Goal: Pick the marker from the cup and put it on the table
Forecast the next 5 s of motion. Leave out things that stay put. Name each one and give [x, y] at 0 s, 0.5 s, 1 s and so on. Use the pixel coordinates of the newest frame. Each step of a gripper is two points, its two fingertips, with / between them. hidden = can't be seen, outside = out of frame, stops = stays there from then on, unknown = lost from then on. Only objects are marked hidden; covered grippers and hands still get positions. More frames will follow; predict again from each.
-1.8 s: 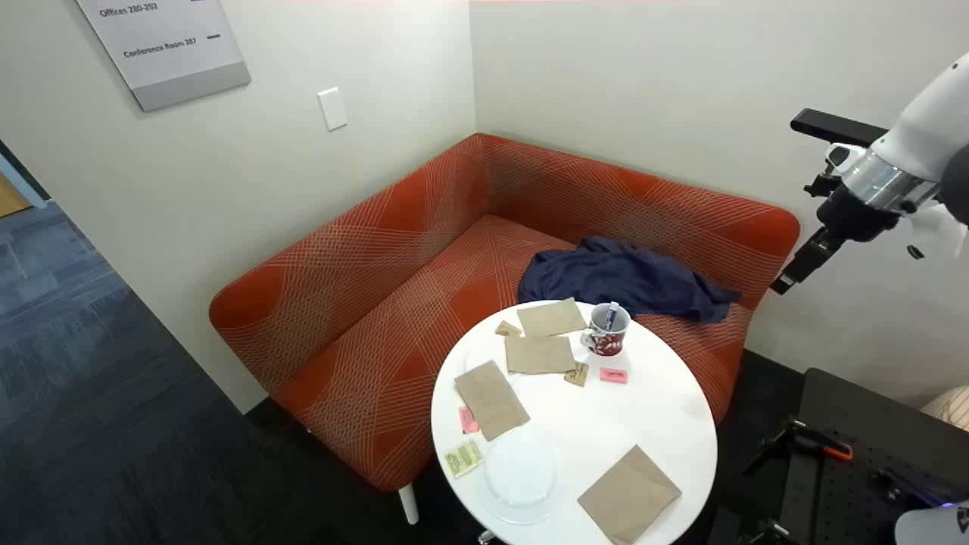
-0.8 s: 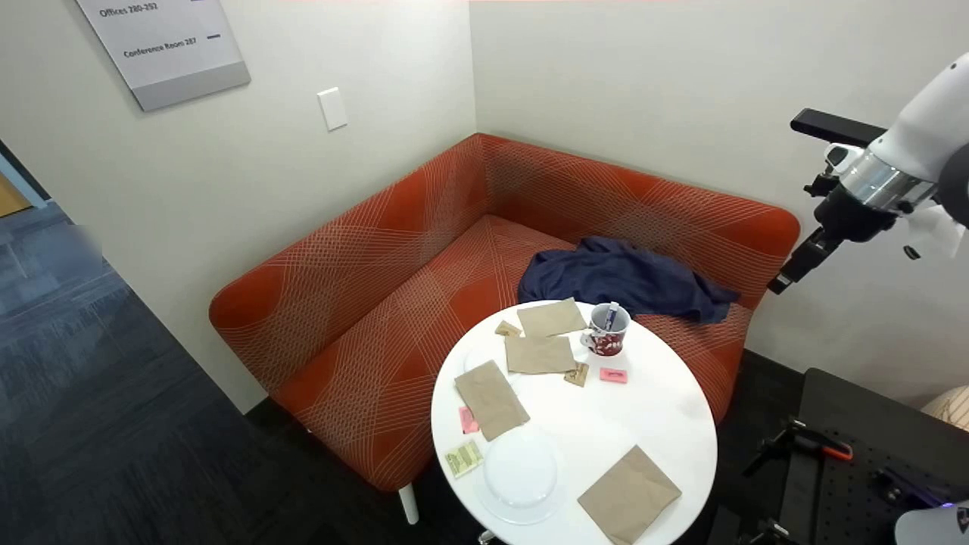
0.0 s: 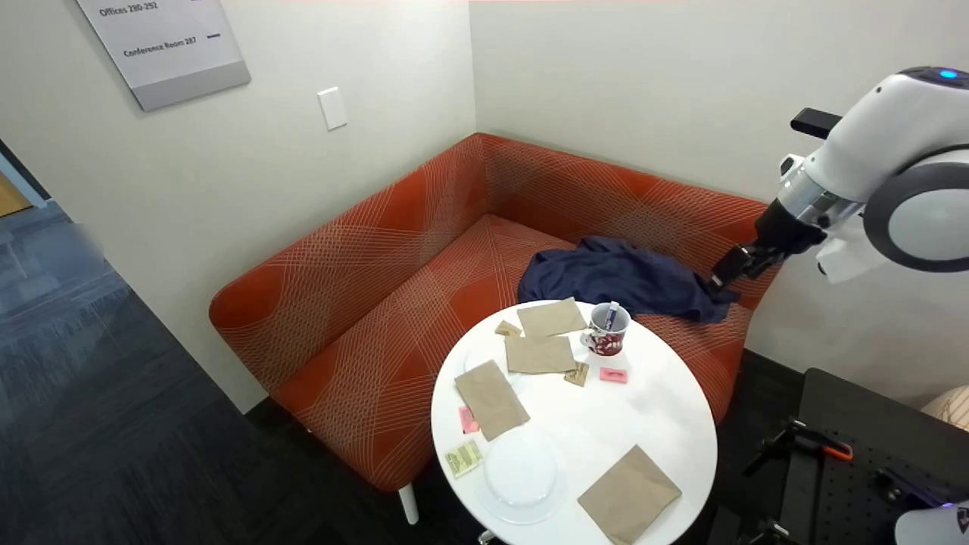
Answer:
gripper: [746, 274]/[712, 288] [718, 280]/[676, 287] [685, 284]/[642, 284] [664, 291]/[622, 287] [660, 294]/[618, 288] [659, 295]/[618, 289] [660, 298]/[619, 292] [647, 311]/[609, 304] [631, 307]/[599, 300] stops

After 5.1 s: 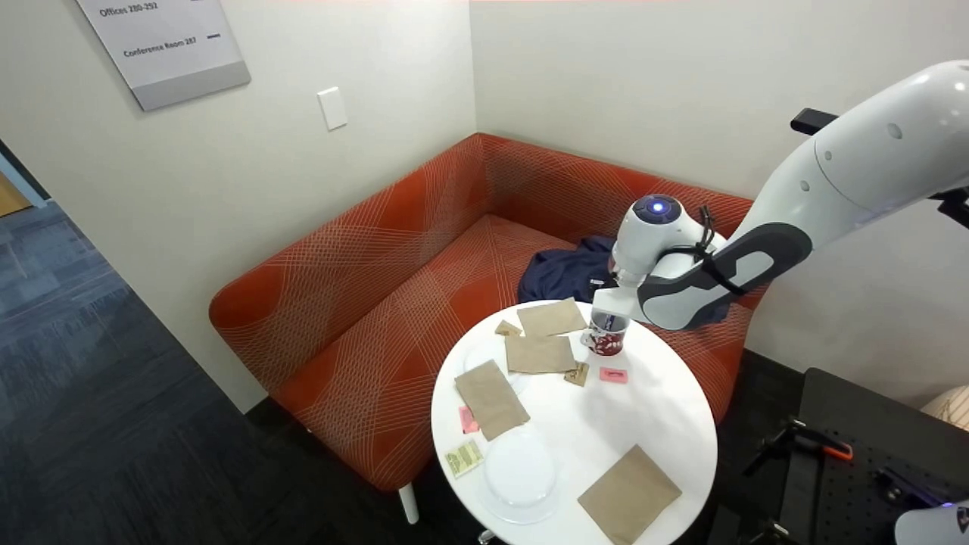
purple marker: [609, 324] [609, 324] [609, 324] [609, 324] [609, 324] [609, 324] [609, 324] [611, 319] [614, 306] [615, 293] [617, 301]
gripper: [626, 312]/[600, 306] [629, 314]/[605, 308] [627, 315]/[606, 310] [623, 314]/[603, 310] [622, 315]/[602, 311] [613, 315]/[604, 313] [611, 314]/[604, 312] [618, 306]/[610, 304] [623, 293]/[615, 292] [623, 274]/[614, 274] [618, 278]/[609, 278]

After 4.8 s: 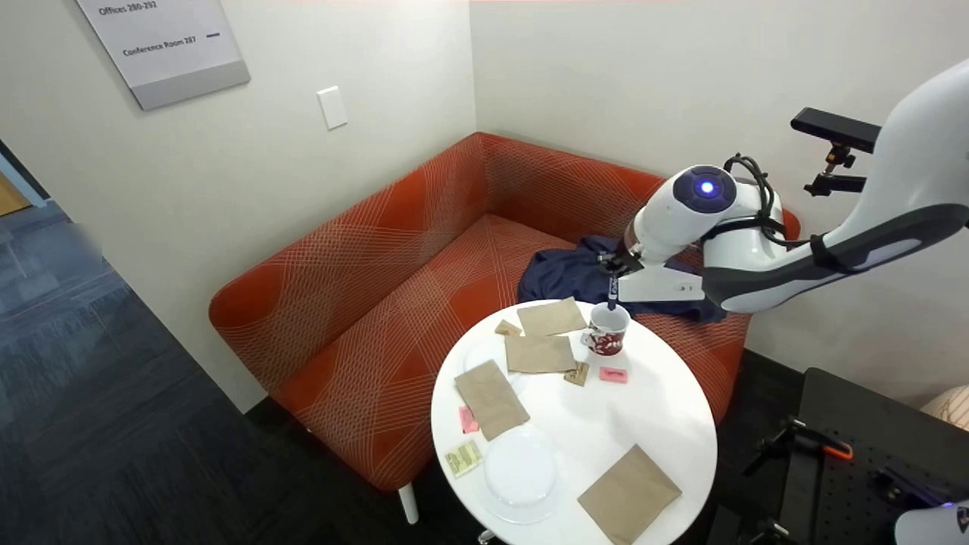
purple marker: [613, 288] [623, 320] [640, 351] [651, 369] [647, 383] [625, 402] [604, 413] [588, 420] [581, 422] stops
gripper: [618, 272]/[610, 273] [624, 299]/[616, 302] [639, 332]/[632, 336] [644, 346]/[638, 352] [636, 360]/[632, 367] [614, 382]/[610, 389] [594, 395]/[590, 403] [579, 404]/[575, 411] [572, 405]/[568, 412] [572, 399]/[562, 416] [567, 383]/[546, 413]

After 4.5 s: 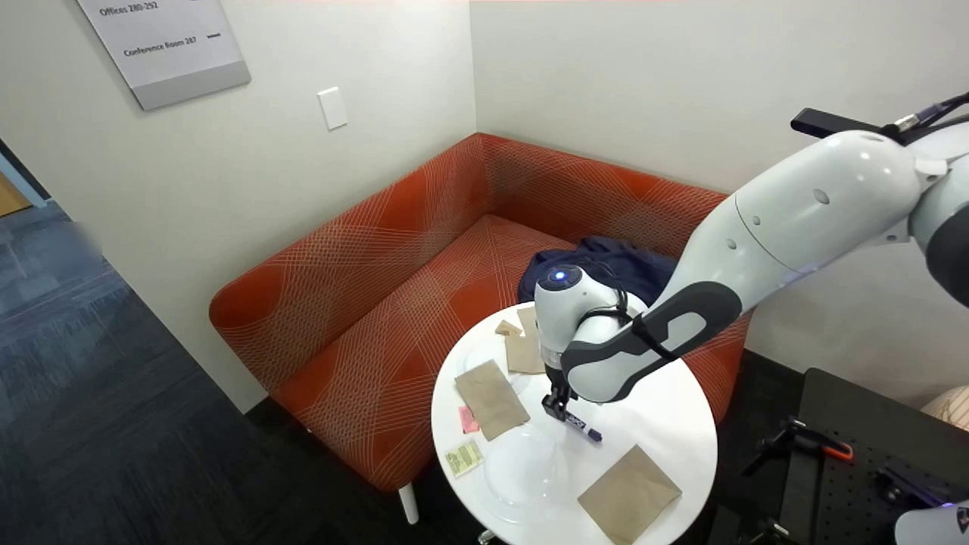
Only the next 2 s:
gripper: [572, 398]/[561, 416] [567, 382]/[545, 412] [572, 361]/[545, 387] [595, 347]/[564, 371] [625, 340]/[593, 364]

